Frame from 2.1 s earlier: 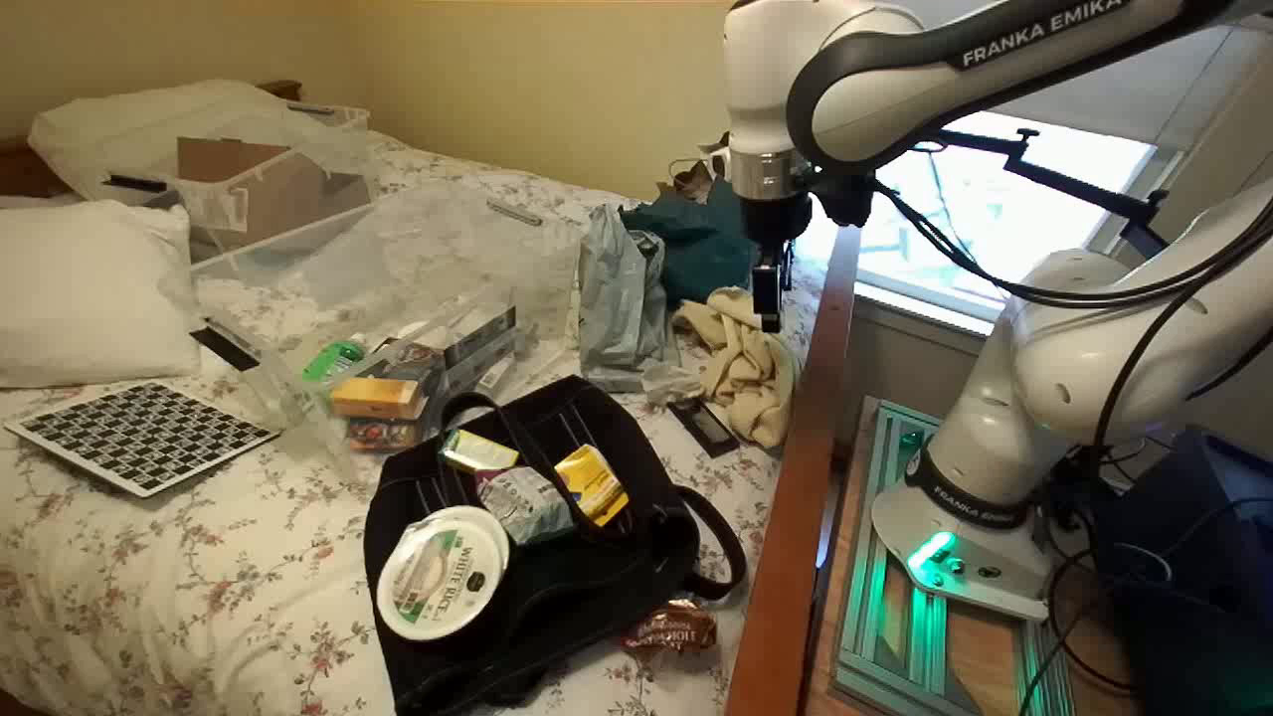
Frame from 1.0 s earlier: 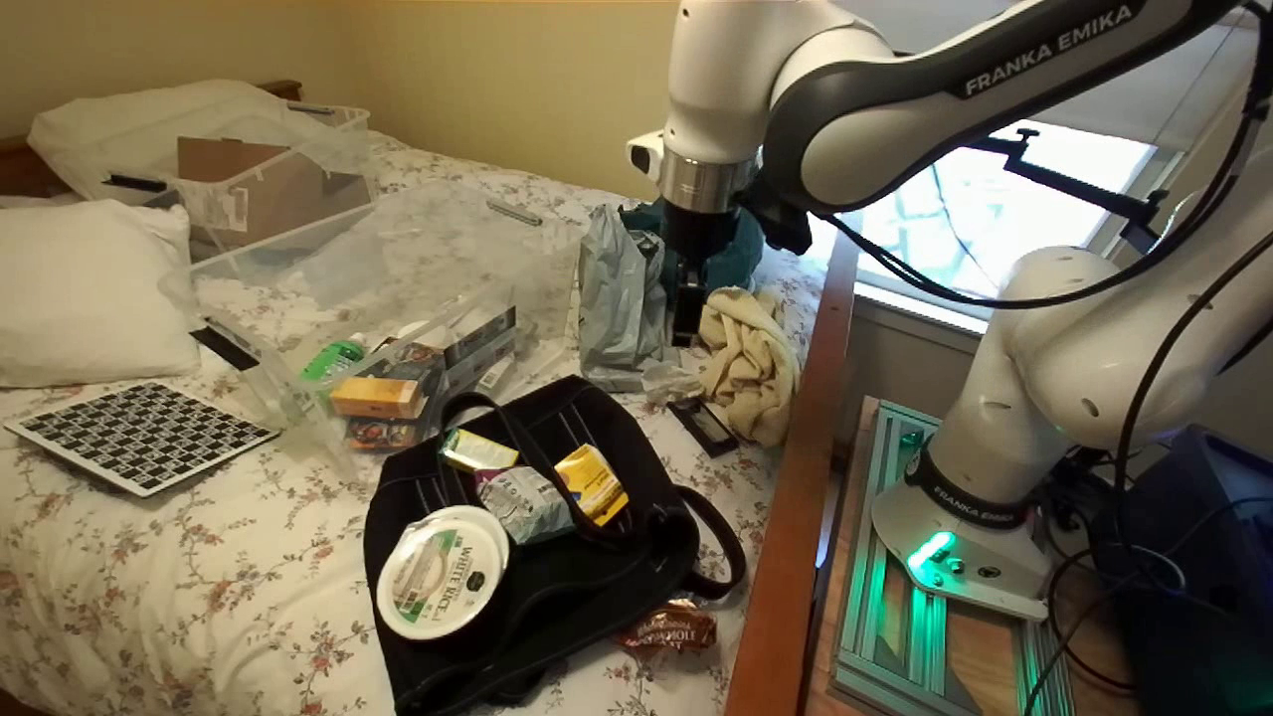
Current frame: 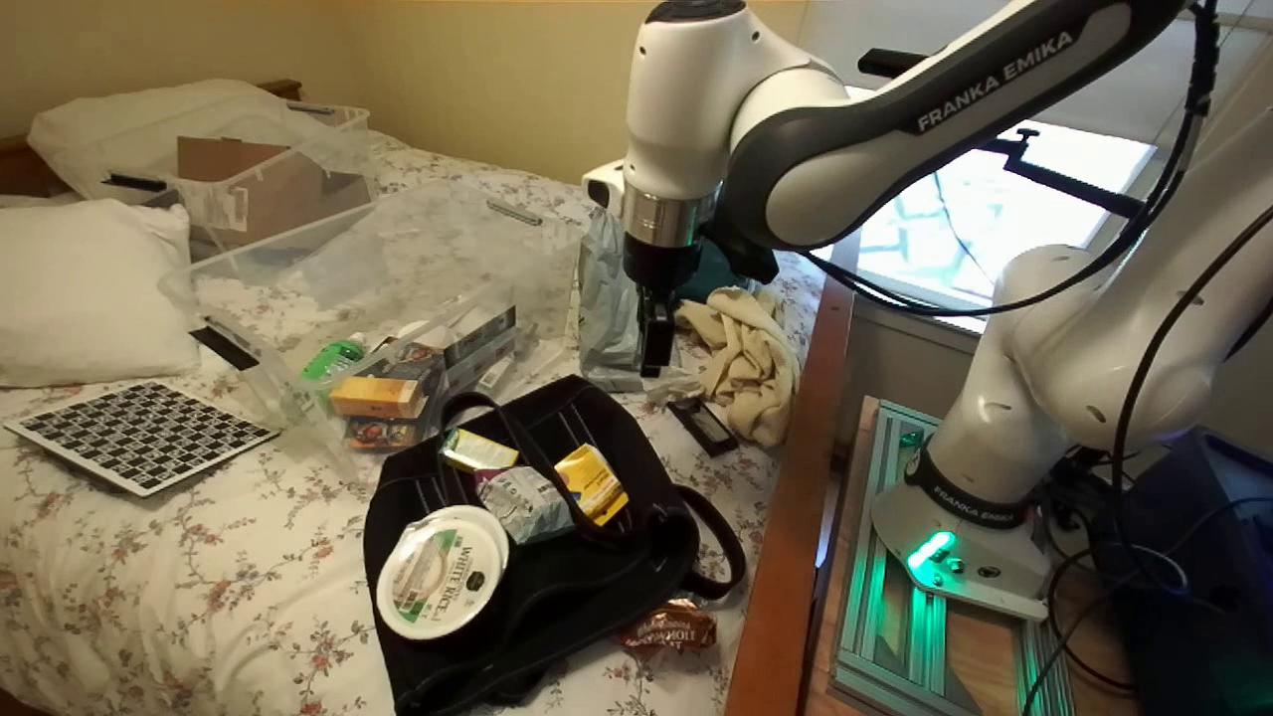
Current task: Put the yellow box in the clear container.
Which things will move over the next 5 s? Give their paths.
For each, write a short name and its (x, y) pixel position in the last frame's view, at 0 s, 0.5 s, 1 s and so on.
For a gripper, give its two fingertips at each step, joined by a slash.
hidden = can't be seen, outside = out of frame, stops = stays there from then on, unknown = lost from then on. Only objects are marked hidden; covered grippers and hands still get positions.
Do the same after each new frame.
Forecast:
gripper: (644, 319)/(648, 370) (608, 363)/(618, 416) (593, 398)/(605, 450) (592, 399)/(604, 450) (592, 410)/(602, 458) (581, 431)/(592, 477) (579, 441)/(590, 485) (582, 447)/(592, 485) (578, 465)/(586, 483) (580, 473)/(581, 475) (586, 466)/(586, 467)

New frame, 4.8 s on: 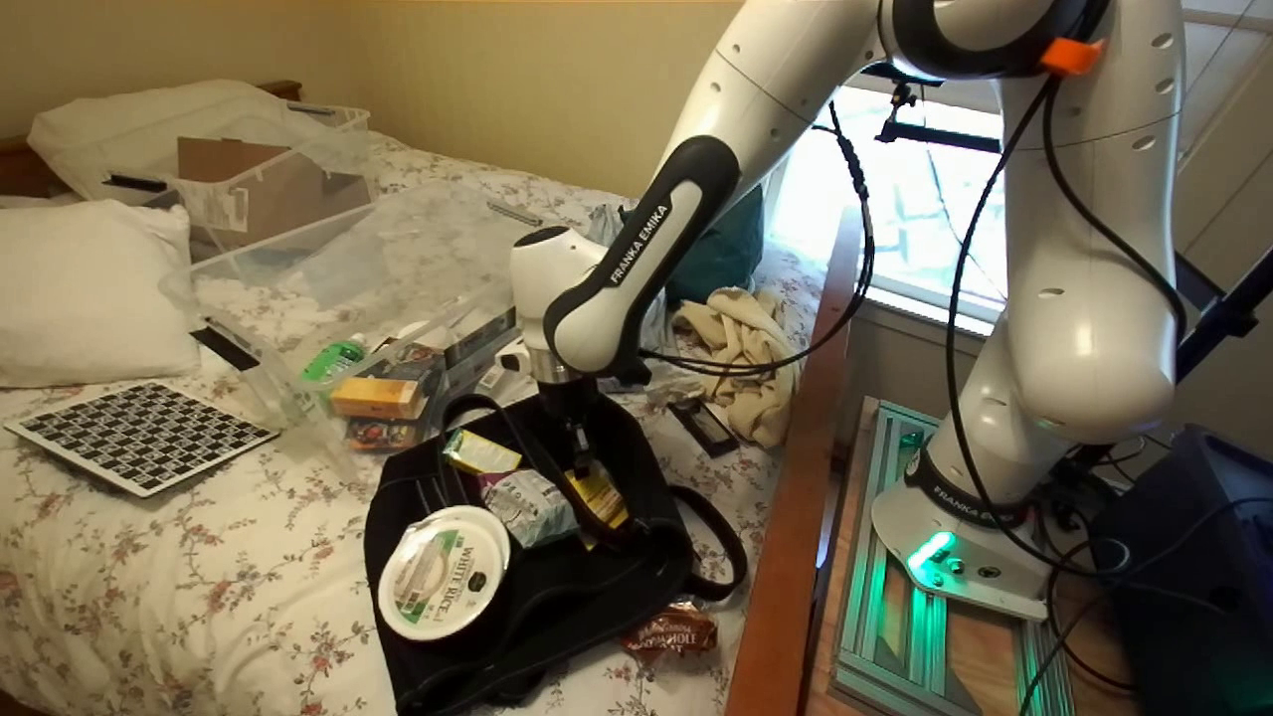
yellow box: (593, 493) (597, 475) (595, 441) (577, 411) (545, 372) (511, 323) (461, 273) (427, 261) (420, 304) (424, 378) (424, 380)
gripper: (582, 473)/(582, 474) (598, 446)/(598, 447) (611, 412)/(611, 413) (587, 377)/(587, 378) (580, 368)/(579, 369) (546, 315)/(545, 315) (498, 272)/(496, 272) (459, 263)/(457, 262) (449, 270)/(437, 260) (450, 264)/(410, 234) (490, 274)/(431, 249)

